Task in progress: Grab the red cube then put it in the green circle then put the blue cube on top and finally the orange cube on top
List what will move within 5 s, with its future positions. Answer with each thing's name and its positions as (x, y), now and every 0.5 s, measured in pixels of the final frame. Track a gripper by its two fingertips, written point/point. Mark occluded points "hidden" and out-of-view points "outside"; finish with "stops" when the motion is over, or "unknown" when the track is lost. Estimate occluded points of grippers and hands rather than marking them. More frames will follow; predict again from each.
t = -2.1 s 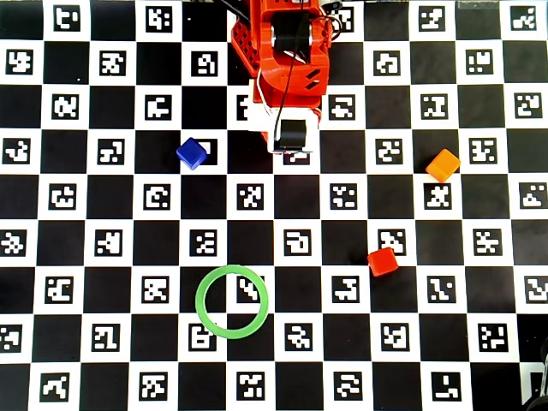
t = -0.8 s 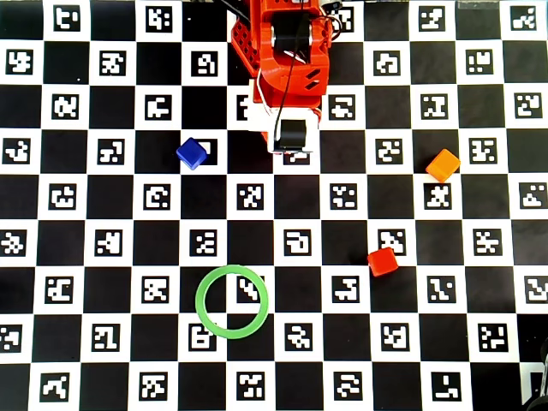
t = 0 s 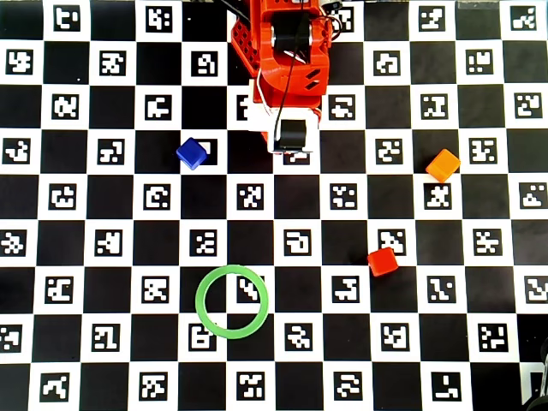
red robot gripper: (286, 141)/(289, 137) (286, 141)/(289, 137) (286, 141)/(289, 137) (289, 150)/(289, 145) (299, 160)/(294, 154) (331, 170)/(320, 159) (380, 199)/(357, 168) (441, 259)/(408, 206) (441, 283)/(406, 229) (423, 289)/(393, 238) (405, 294)/(381, 247)

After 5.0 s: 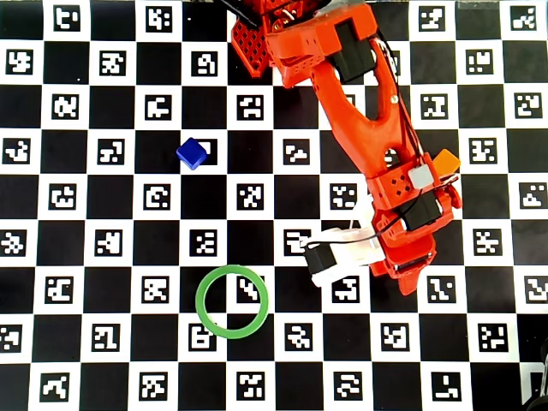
red robot gripper: (405, 294)/(381, 247) (403, 297)/(380, 249) (399, 295)/(378, 250) (392, 280)/(378, 249) (380, 267)/(372, 246) (343, 265)/(337, 240) (285, 291)/(285, 265) (252, 316)/(255, 290) (233, 319)/(237, 294) (232, 318)/(235, 293) (232, 312)/(235, 288)

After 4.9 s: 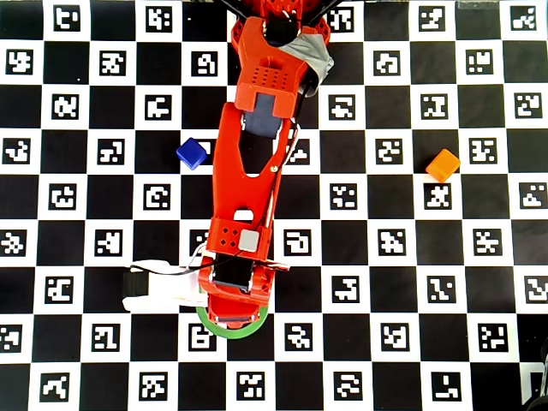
red robot gripper: (232, 313)/(235, 289) (232, 311)/(235, 287) (232, 310)/(235, 286) (232, 313)/(234, 285) (230, 334)/(234, 283) (227, 336)/(235, 269) (211, 284)/(228, 210) (159, 224)/(194, 161) (157, 195)/(196, 141) (165, 185)/(203, 138) (165, 183)/(203, 139)

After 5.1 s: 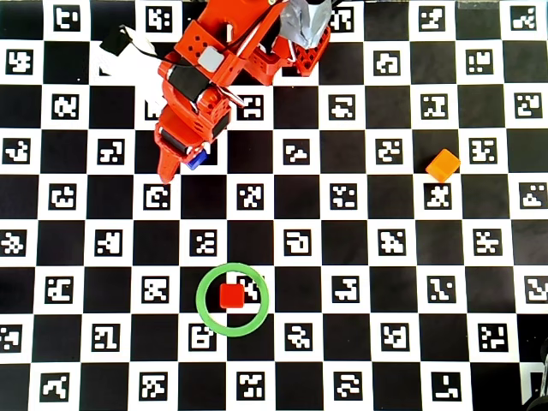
blue cube: (192, 153) (191, 155) (191, 155) (191, 157) (190, 164) hidden hidden hidden hidden hidden hidden
red robot gripper: (165, 182)/(203, 140) (168, 179)/(199, 143) (177, 171)/(199, 145) (181, 171)/(198, 146) (188, 190)/(202, 164) (222, 246)/(229, 219) (245, 286)/(247, 259) (251, 302)/(252, 274) (241, 307)/(243, 278) (234, 313)/(237, 283) (231, 315)/(234, 283)

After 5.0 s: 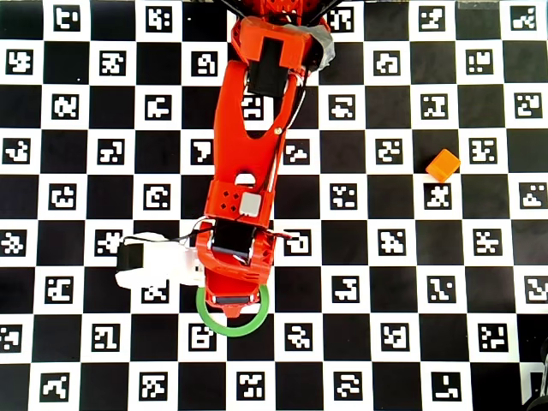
red robot gripper: (231, 315)/(234, 283) (231, 315)/(234, 283) (233, 321)/(237, 274) (234, 327)/(240, 264) (271, 313)/(269, 243) (363, 269)/(338, 205) (455, 226)/(407, 167) (506, 198)/(446, 145) (495, 194)/(442, 146) (484, 190)/(438, 148) (476, 188)/(435, 151)

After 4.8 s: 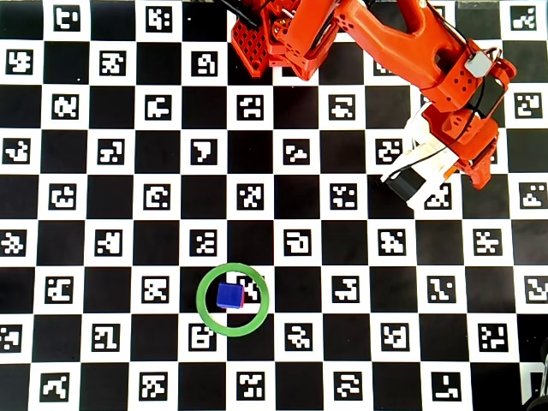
orange cube: (443, 165) (443, 165) (442, 165) (441, 164) hidden (366, 215) hidden hidden hidden hidden hidden
red robot gripper: (478, 187)/(436, 149) (473, 190)/(434, 153) (461, 182)/(432, 155) (449, 171)/(430, 153) (438, 166)/(420, 148) (377, 230)/(362, 203) (308, 274)/(303, 244) (273, 294)/(272, 264) (237, 314)/(240, 283) (230, 319)/(233, 288) (230, 320)/(233, 289)

